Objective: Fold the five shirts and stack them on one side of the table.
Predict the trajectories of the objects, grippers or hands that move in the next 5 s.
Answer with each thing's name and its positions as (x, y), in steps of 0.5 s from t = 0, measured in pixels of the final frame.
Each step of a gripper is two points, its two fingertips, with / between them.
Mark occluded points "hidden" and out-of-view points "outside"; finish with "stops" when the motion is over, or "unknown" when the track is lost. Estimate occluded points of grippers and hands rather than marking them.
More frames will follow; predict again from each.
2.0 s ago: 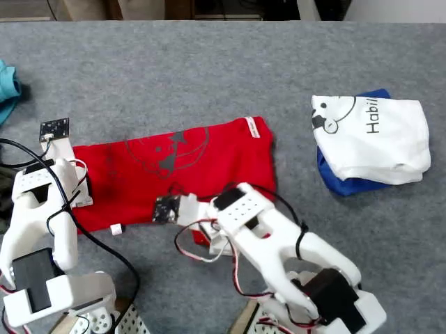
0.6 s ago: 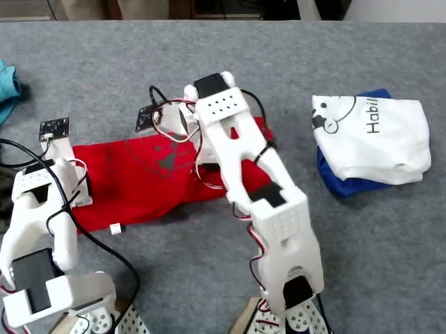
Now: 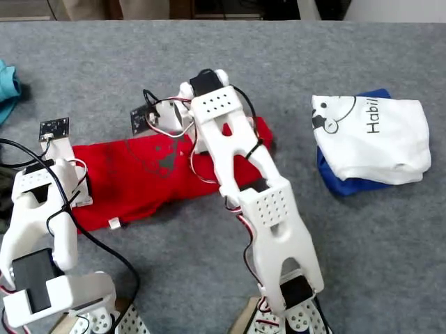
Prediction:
left gripper: (89, 200)/(84, 201) (89, 200)/(84, 201) (89, 200)/(84, 201) (89, 200)/(83, 201) (85, 198)/(79, 200) (68, 191)/(60, 199) (55, 182)/(48, 205) (56, 180)/(60, 212) (57, 181)/(69, 212) (58, 184)/(67, 203) (66, 188)/(69, 198)
right gripper: (209, 145)/(213, 143) (211, 136)/(220, 131) (220, 148)/(230, 142) (236, 142)/(246, 136) (245, 132)/(258, 125) (263, 165)/(276, 157) (265, 195)/(279, 185) (259, 207)/(273, 198) (257, 207)/(271, 198) stops

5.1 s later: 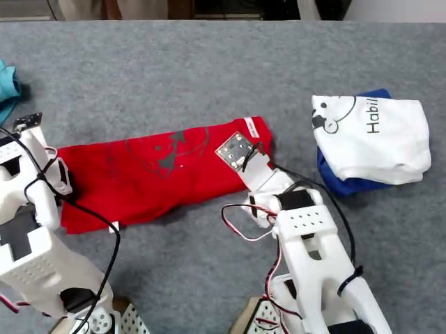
red shirt: (162, 174) (164, 174) (164, 174) (163, 173) (161, 172) (171, 170) (195, 167) (205, 166) stops
left gripper: (68, 189)/(70, 197) (79, 192)/(78, 198) (85, 193)/(82, 199) (110, 180)/(106, 184) (134, 166)/(130, 168) (170, 153)/(164, 154) (220, 151)/(214, 150) (245, 150)/(240, 149) (257, 148)/(243, 146) (226, 127)/(200, 127) (149, 116)/(128, 118)
right gripper: (255, 206)/(269, 196) (255, 206)/(269, 196) (255, 206)/(269, 196) (268, 182)/(283, 177) (282, 159)/(297, 159) (290, 143)/(306, 146) (291, 139)/(307, 143) (294, 136)/(311, 142) (296, 135)/(314, 141) (293, 138)/(311, 142) (265, 146)/(285, 143)

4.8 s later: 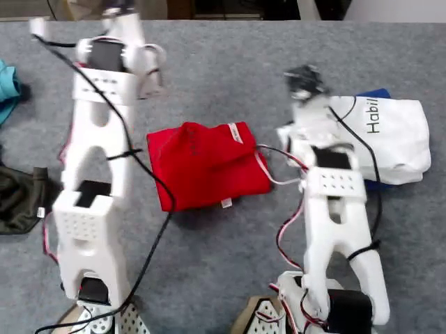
red shirt: (207, 166) (207, 166) (207, 165) (208, 163) (209, 161) (209, 161) (210, 159) (212, 157) stops
left gripper: (162, 102)/(138, 102) (129, 138)/(114, 144) (110, 161)/(100, 169) (109, 164)/(102, 170) (109, 167)/(103, 171) (109, 167)/(103, 171) (109, 167)/(103, 171) (116, 166)/(110, 170) (148, 157)/(141, 159) (158, 153)/(151, 155) (159, 151)/(153, 153)
right gripper: (287, 143)/(307, 143) (232, 150)/(252, 143) (205, 149)/(222, 140) (220, 137)/(231, 130) (232, 126)/(238, 122) (231, 126)/(236, 122) (234, 122)/(240, 118) (246, 113)/(256, 110) (258, 124)/(272, 121) (267, 158)/(278, 155) (278, 167)/(287, 164)

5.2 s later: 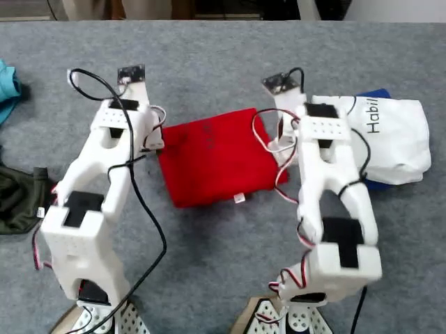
red shirt: (217, 159) (215, 159) (213, 160) (210, 161) (210, 161) (210, 161) (210, 161) (210, 161) (210, 160) (218, 154) (261, 128)
left gripper: (160, 151)/(153, 152) (184, 191)/(178, 190) (179, 197)/(173, 196) (174, 202)/(168, 201) (153, 170)/(146, 171) (130, 174)/(123, 176) stops
right gripper: (283, 167)/(291, 164) (273, 135)/(284, 132) (269, 124)/(281, 121) (266, 113)/(277, 111) (276, 122)/(289, 121) (284, 191)/(301, 188) (259, 182)/(282, 191) (239, 176)/(264, 183) (235, 177)/(251, 182) (250, 162)/(257, 165) (296, 119)/(302, 122)

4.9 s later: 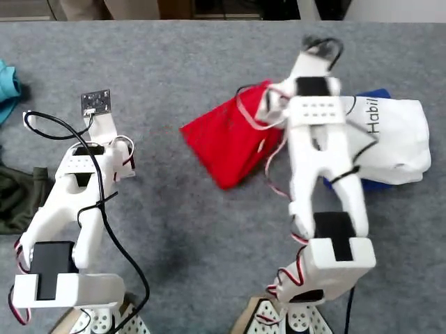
red shirt: (241, 130) (342, 122) (369, 125) (378, 132) (387, 138) (389, 140) stops
dark olive green shirt: (15, 198) (15, 198) (15, 198) (15, 198) (15, 198) (15, 191) (15, 183) (15, 174) (138, 146) (125, 166) (104, 182)
left gripper: (131, 174)/(124, 176) (131, 174)/(124, 176) (114, 174)/(105, 181) (93, 174)/(81, 186) (71, 174)/(58, 192) (49, 168)/(38, 184) (26, 161)/(19, 171) (3, 154)/(0, 159) (166, 161)/(159, 163) (160, 190)/(149, 193) (105, 217)/(91, 224)
right gripper: (276, 120)/(282, 122) (375, 116)/(380, 120) (399, 122)/(404, 127) (405, 131)/(411, 136) (411, 139)/(417, 144) (385, 140)/(396, 146) (352, 140)/(368, 145) (318, 139)/(340, 145) (316, 141)/(339, 146) (285, 138)/(306, 141) (216, 137)/(235, 134)

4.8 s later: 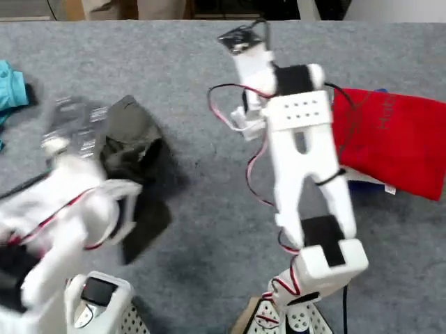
dark olive green shirt: (115, 177) (88, 189) (86, 191) (86, 195) (94, 194) (126, 192) (160, 193) (171, 193) (178, 184) (191, 168) (203, 156)
left gripper: (134, 209)/(117, 217) (61, 228)/(53, 234) (61, 228)/(54, 234) (63, 228)/(56, 234) (33, 188)/(45, 222) (21, 172)/(40, 215) (11, 190)/(25, 224) (2, 209)/(13, 234) (0, 214)/(11, 235) (0, 214)/(11, 235) (3, 211)/(15, 234)
right gripper: (245, 136)/(266, 135) (171, 139)/(188, 132) (121, 178)/(134, 153) (123, 174)/(127, 168) (148, 157)/(152, 152) (207, 174)/(212, 169) (271, 196)/(277, 190) (259, 198)/(269, 188) (235, 180)/(246, 171) (232, 154)/(240, 148) (240, 135)/(247, 131)

